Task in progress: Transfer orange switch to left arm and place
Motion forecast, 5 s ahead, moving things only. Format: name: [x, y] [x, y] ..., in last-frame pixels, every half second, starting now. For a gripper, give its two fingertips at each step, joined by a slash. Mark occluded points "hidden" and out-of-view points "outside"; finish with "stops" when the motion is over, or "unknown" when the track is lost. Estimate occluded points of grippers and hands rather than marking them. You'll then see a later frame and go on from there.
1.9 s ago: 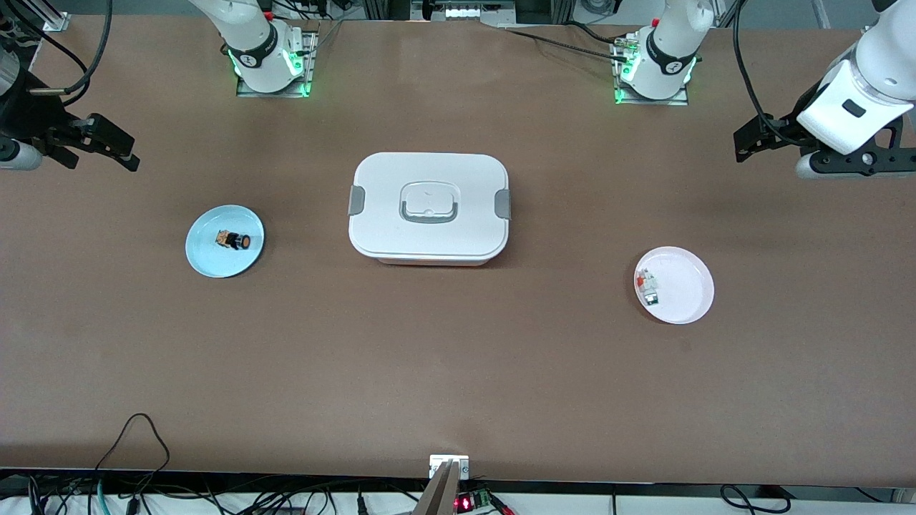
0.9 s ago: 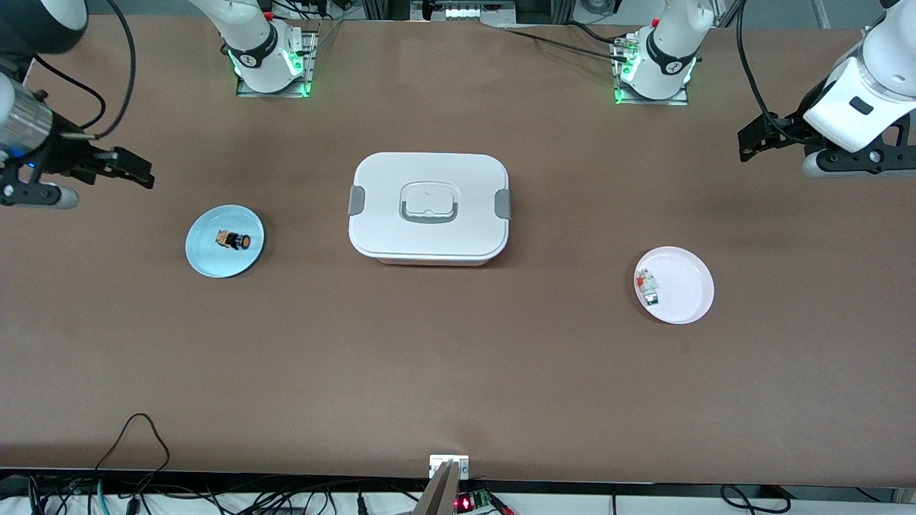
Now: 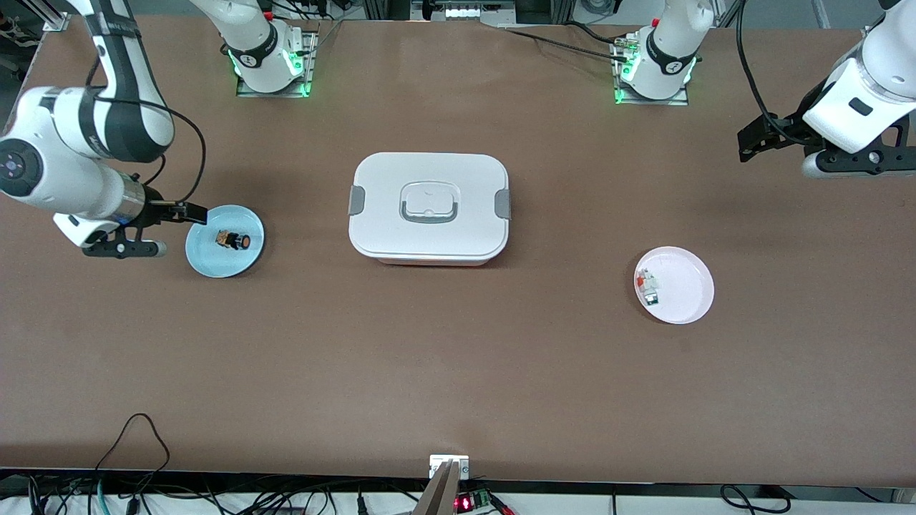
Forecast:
orange and black switch: [233, 240] [233, 240] [233, 240] [233, 240] [233, 240] [233, 240] [231, 242] [236, 251] [281, 253] [341, 231] [400, 205]
robot's left gripper: [744, 158]/[803, 156] [743, 158]/[802, 156] [743, 158]/[802, 156] [743, 158]/[802, 157] [743, 158]/[802, 157] [742, 159]/[801, 157] [741, 160]/[800, 158] [740, 161]/[798, 159] [729, 163]/[786, 163] [684, 136]/[729, 145] [663, 96]/[692, 118]
robot's right gripper: [159, 220]/[201, 220] [186, 231]/[224, 230] [199, 236]/[235, 235] [208, 238]/[243, 237] [213, 239]/[247, 239] [217, 241]/[243, 241] [211, 251]/[239, 245] [219, 270]/[244, 249] [278, 271]/[296, 240] [343, 249]/[355, 213] [400, 225]/[408, 183]

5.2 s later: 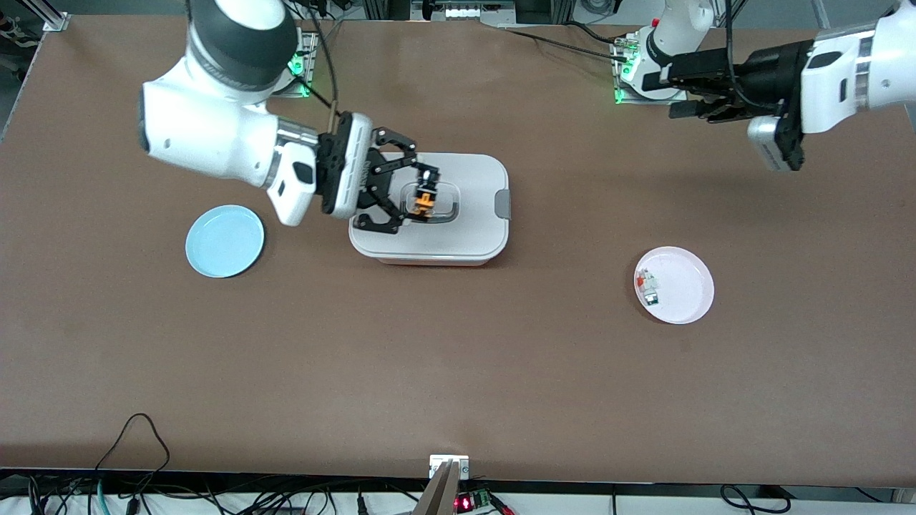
orange and black switch: [425, 193] [486, 172] [493, 170] [495, 167] [500, 163] [502, 160] [504, 159] [514, 168] [527, 179] [570, 208] [638, 248]
robot's left gripper: [643, 86]/[667, 112] [611, 120]/[616, 138] [565, 151]/[565, 159] [534, 182]/[533, 182] [501, 159]/[505, 163] [496, 157]/[498, 160] [496, 156]/[498, 158] [494, 152]/[496, 155] [510, 162]/[517, 169] [562, 196]/[575, 209] [642, 233]/[654, 249]
robot's right gripper: [428, 217]/[437, 174] [490, 192]/[502, 150] [491, 194]/[503, 151] [495, 190]/[507, 146] [501, 184]/[514, 139] [502, 185]/[514, 140] [503, 184]/[516, 139] [498, 187]/[516, 127] [488, 197]/[508, 136] [426, 235]/[445, 179] [325, 262]/[352, 219]

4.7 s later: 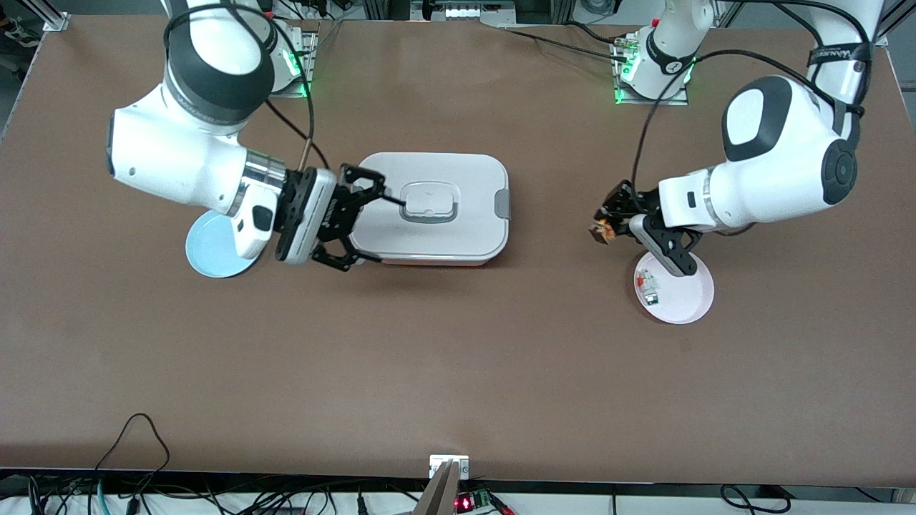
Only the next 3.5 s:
orange and black switch: [604, 229] [664, 262] [671, 273] [677, 283] stops
robot's left gripper: [595, 216]/[608, 230] [669, 247]/[678, 265] [694, 288]/[699, 306] [676, 282]/[680, 298] [689, 271]/[699, 307] [726, 235]/[745, 276] [699, 211]/[738, 245] [730, 191]/[785, 215]
robot's right gripper: [383, 256]/[405, 205] [273, 251]/[308, 215] [176, 217]/[225, 201] [113, 172]/[167, 169] [100, 169]/[154, 171] [93, 169]/[151, 171] [89, 168]/[148, 171] [74, 168]/[134, 172]

